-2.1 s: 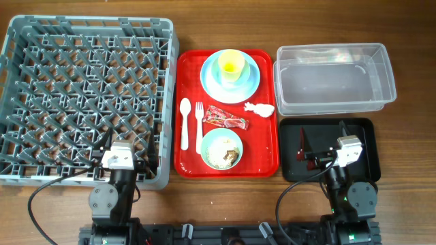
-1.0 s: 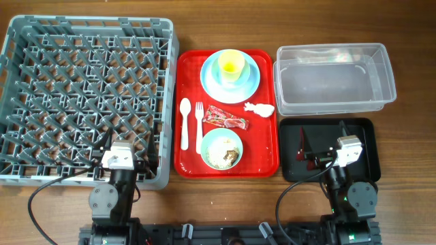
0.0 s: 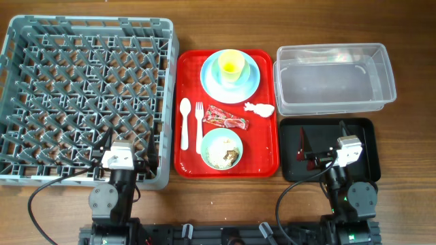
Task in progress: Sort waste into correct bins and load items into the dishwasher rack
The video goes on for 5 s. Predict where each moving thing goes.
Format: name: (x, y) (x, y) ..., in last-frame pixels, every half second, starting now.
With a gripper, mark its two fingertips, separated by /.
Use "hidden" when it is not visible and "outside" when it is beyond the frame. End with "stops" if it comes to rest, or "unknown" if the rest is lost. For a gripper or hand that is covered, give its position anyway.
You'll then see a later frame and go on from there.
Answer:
robot's left gripper: (112, 128)/(150, 131) (118, 125)/(156, 131) (120, 104)/(158, 105) (186, 121)/(197, 120) (196, 127)/(209, 126) (203, 124)/(215, 124) (208, 125)/(220, 125) (207, 125)/(220, 125) (196, 115)/(210, 112) (195, 130)/(204, 128) (195, 130)/(205, 128)

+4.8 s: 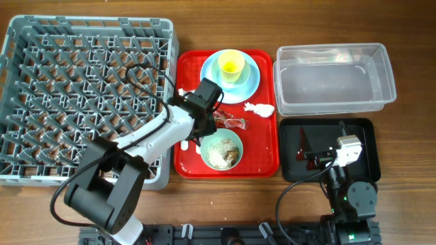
white plastic fork: (199, 127) (202, 123) (193, 105) (152, 108) (140, 110) (140, 106) (156, 103) (222, 121) (229, 125) stops
white plastic spoon: (185, 122) (185, 122) (185, 122) (185, 122) (185, 122) (185, 122) (185, 122) (192, 122) stops
red candy wrapper: (225, 118) (225, 118) (225, 118) (225, 118) (225, 118) (225, 118) (225, 118) (232, 112) stops
robot's left gripper: (194, 130)/(205, 128) (201, 126)/(202, 126) (194, 102)/(194, 102) (138, 104)/(138, 104) (138, 105)/(138, 105) (138, 98)/(138, 98) (152, 98)/(153, 98) (148, 94)/(149, 94) (195, 107)/(200, 107) (187, 120)/(197, 122) (194, 119)/(194, 119)

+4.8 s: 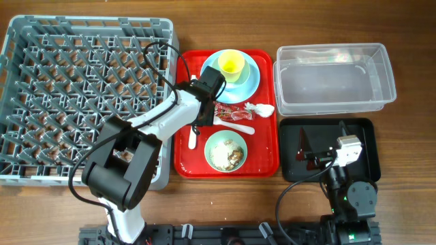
white plastic fork: (229, 125) (229, 125) (229, 125) (229, 125) (229, 125) (229, 125) (229, 124) (229, 123) (228, 123) (218, 118) (204, 101)
robot's left gripper: (195, 119)/(195, 119) (170, 84)/(170, 84) (148, 88)/(156, 88) (175, 93)/(187, 93) (224, 124)/(228, 124) (215, 129)/(221, 128) (216, 128)/(218, 128) (194, 112)/(200, 110) (218, 127)/(230, 120) (220, 122)/(220, 121) (189, 83)/(189, 83)

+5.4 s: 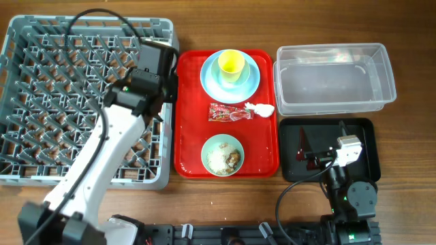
white plastic fork: hidden (157, 110) (152, 120) stops
robot's left gripper: (159, 80)/(159, 80) (159, 91)/(163, 92) (160, 90)/(180, 90) (143, 88)/(177, 81) stops
robot's right gripper: (302, 127)/(339, 122) (302, 127)/(339, 122) (302, 127)/(339, 122) (302, 127)/(339, 122) (301, 128)/(337, 123) (299, 125)/(335, 116) (286, 89)/(316, 82) (236, 107)/(249, 101) (234, 114)/(246, 106) stops

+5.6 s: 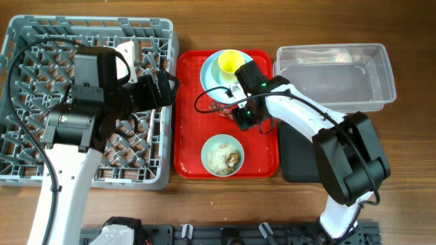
red candy wrapper: (230, 112) (229, 116) (228, 116) (225, 118) (224, 121) (237, 110) (292, 70) (294, 86) stops
robot's right gripper: (239, 124)/(244, 121) (225, 121)/(237, 113) (225, 123)/(237, 113) (222, 130)/(230, 124) (222, 116)/(232, 107) (231, 117)/(231, 116) (318, 74)/(320, 73) (278, 80)/(296, 74) (240, 110)/(255, 101) (244, 118)/(259, 108) (245, 116)/(263, 104)

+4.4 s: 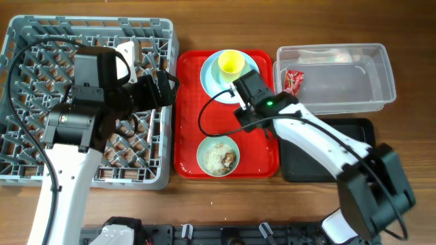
crumpled white napkin: hidden hidden hidden hidden (260, 114) hidden hidden hidden (303, 84) (309, 86) (309, 86)
robot's right gripper: (243, 116)/(258, 106) (245, 121)/(263, 109) (250, 110)/(269, 97) (245, 121)/(255, 115) (251, 105)/(265, 96) (248, 121)/(257, 115) (269, 74)/(271, 73) (302, 70)/(335, 67) (322, 66)/(347, 72) (320, 69)/(352, 80) (231, 152)/(232, 152)

